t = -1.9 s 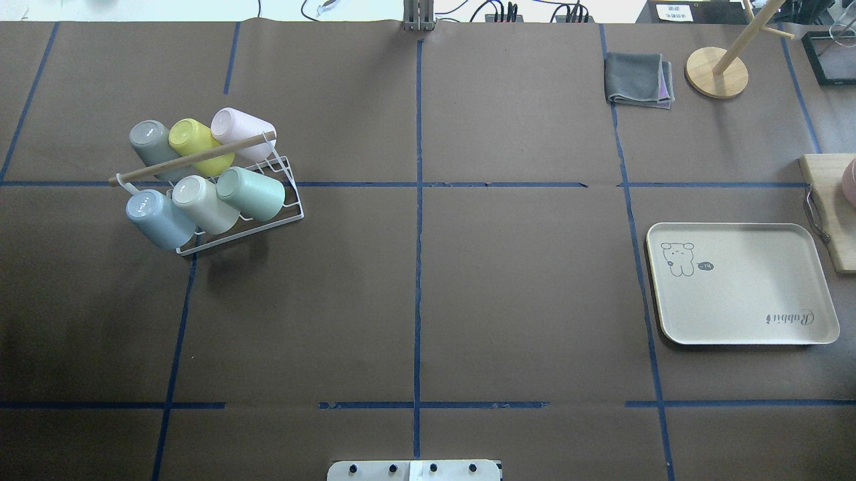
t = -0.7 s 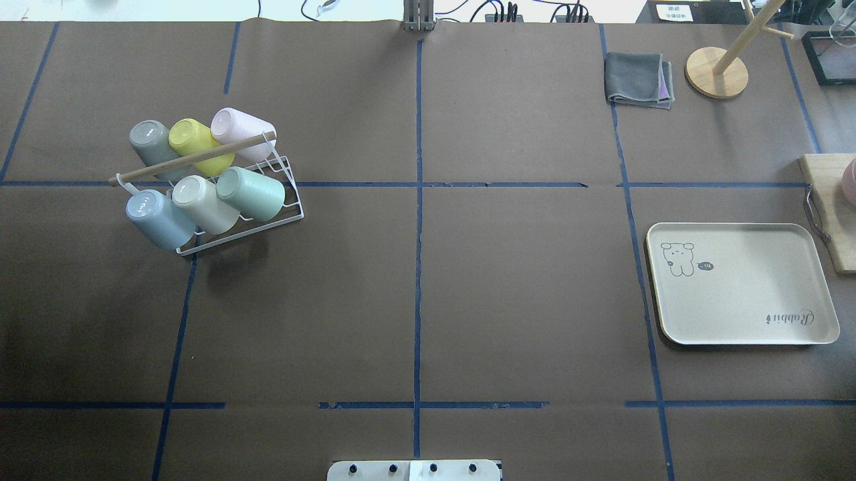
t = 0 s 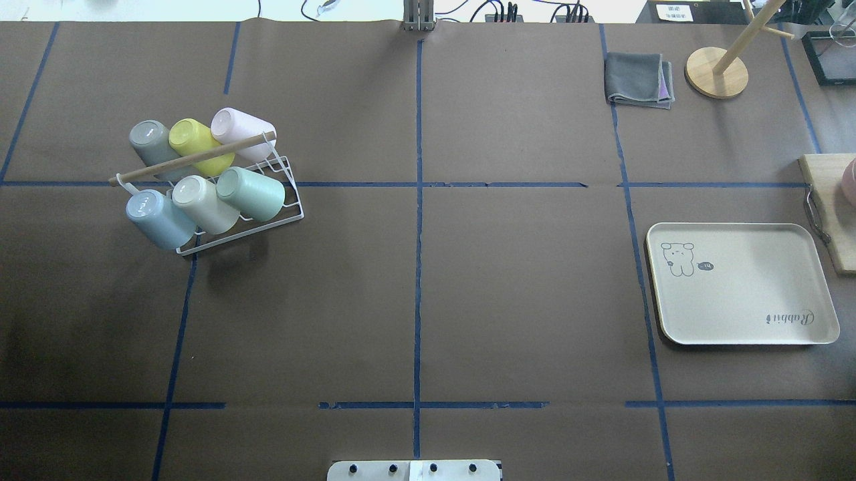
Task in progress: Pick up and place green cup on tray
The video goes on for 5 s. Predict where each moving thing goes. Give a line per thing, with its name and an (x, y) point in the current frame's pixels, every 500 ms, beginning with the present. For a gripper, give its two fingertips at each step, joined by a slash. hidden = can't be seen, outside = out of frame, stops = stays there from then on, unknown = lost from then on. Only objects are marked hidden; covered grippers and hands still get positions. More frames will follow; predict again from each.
cream rabbit-print tray: (742, 283) (742, 283) (742, 283) (742, 283) (742, 283) (742, 283) (742, 283) (703, 269) (664, 254) (548, 228) (446, 244)
robot's right gripper: outside (842, 250)/outside (810, 266)/(848, 268) (802, 275)/(835, 276) (809, 283)/(833, 284) (815, 287)/(832, 288) (818, 288)/(828, 288) (809, 282)/(812, 282) (762, 258)/(764, 258) (638, 232)/(640, 233) (522, 260)/(524, 261)

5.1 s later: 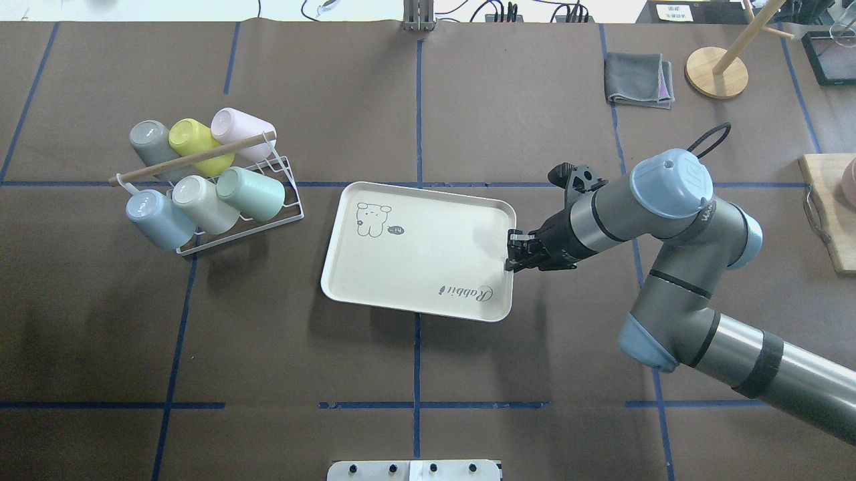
cream rabbit-print tray: (419, 251) (415, 265) (418, 274) stops
robot's left gripper: outside outside outside outside outside outside outside/(29, 183) (49, 154)/(81, 192) (27, 139)/(68, 180) (132, 166)/(176, 198) (213, 179)/(254, 226)
robot's right gripper: (510, 266)/(513, 267) (504, 278)/(506, 278) (505, 283)/(508, 283) (505, 286)/(509, 286) (499, 274)/(525, 280) (538, 225)/(581, 241) (567, 214)/(609, 232) (580, 212)/(621, 230) (582, 212)/(624, 230) (588, 209)/(630, 227) (612, 200)/(654, 216)

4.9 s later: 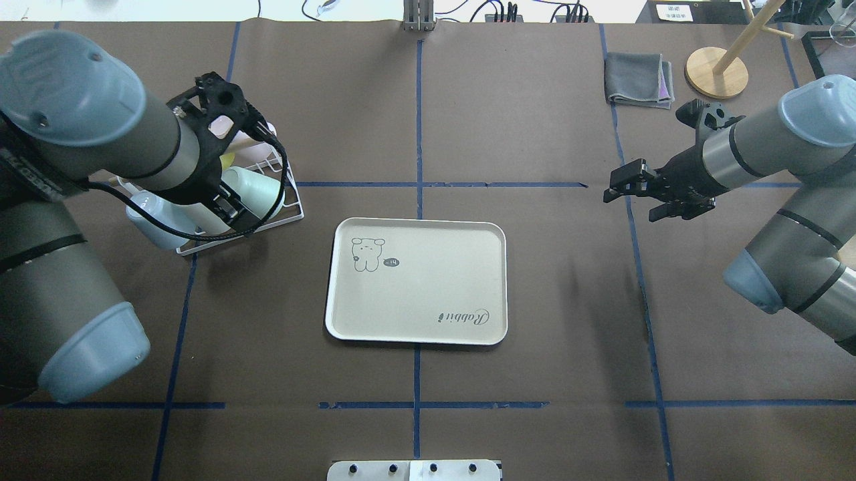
robot's left gripper: (204, 178)/(248, 220) (229, 177)/(255, 233) (261, 172)/(270, 230) (273, 159)/(273, 216) (287, 178)/(288, 233) (296, 182)/(289, 236) (287, 187)/(279, 240) (290, 185)/(285, 238) (283, 178)/(279, 230) (277, 167)/(272, 218) (270, 166)/(265, 218)
robot's right gripper: (606, 200)/(647, 217) (620, 202)/(662, 219) (627, 207)/(669, 223) (630, 210)/(672, 226) stops

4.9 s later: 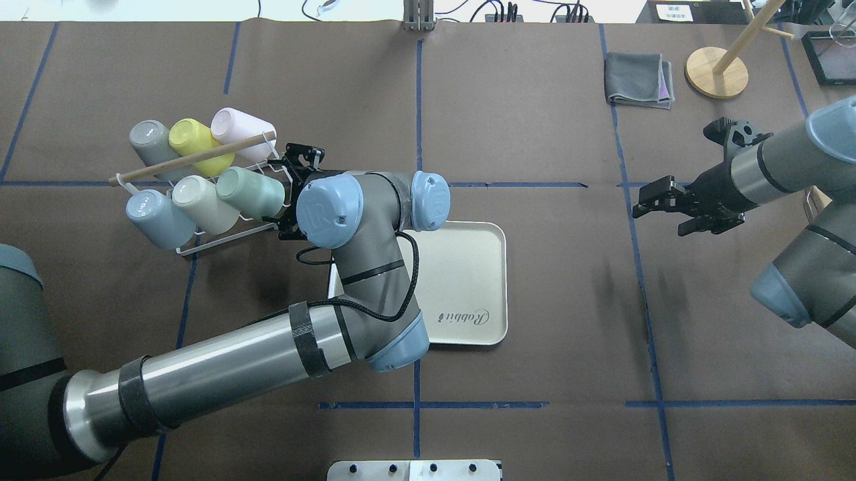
mint green cup: (250, 192) (250, 192) (249, 191) (248, 189) (245, 188) (236, 184) (227, 181) (217, 173) hidden hidden (379, 182)
robot's left gripper: (271, 166)/(266, 217) (267, 168)/(262, 219) (260, 165)/(255, 216) (253, 166)/(248, 216) (249, 172)/(245, 210) (251, 170)/(247, 206) (235, 166)/(232, 204) (229, 157)/(224, 198) (252, 150)/(255, 193) (310, 155)/(329, 192) (364, 170)/(391, 197)

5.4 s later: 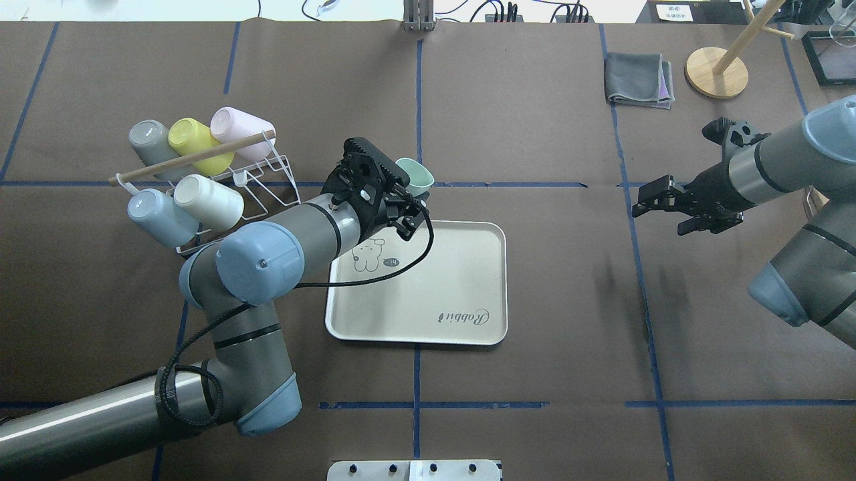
mint green cup: (411, 180) (426, 200) (432, 224) (428, 233) (429, 239) stops
robot's left gripper: (395, 173)/(424, 197) (413, 189)/(443, 210) (421, 215)/(451, 236) (415, 221)/(444, 241) (418, 227)/(448, 249) (410, 229)/(451, 258) (415, 225)/(457, 257) (404, 182)/(449, 221) (316, 96)/(362, 132) (164, 57)/(214, 79) outside/(44, 117)
robot's right gripper: (634, 214)/(676, 230) (634, 213)/(676, 229) (655, 186)/(696, 206) (719, 155)/(761, 174) (733, 159)/(776, 175) (732, 160)/(775, 177) (733, 161)/(775, 177) (736, 160)/(779, 176) (767, 158)/(811, 172) (804, 162)/(851, 173) (848, 168)/outside

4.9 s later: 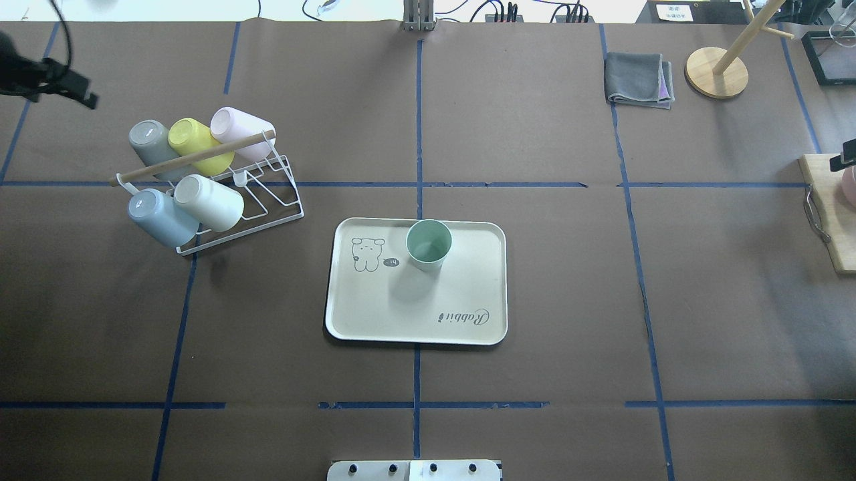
robot's left gripper: (39, 97)/(92, 104) outside outside outside outside outside outside outside outside stops
robot's right gripper: (834, 167)/outside outside outside outside stops

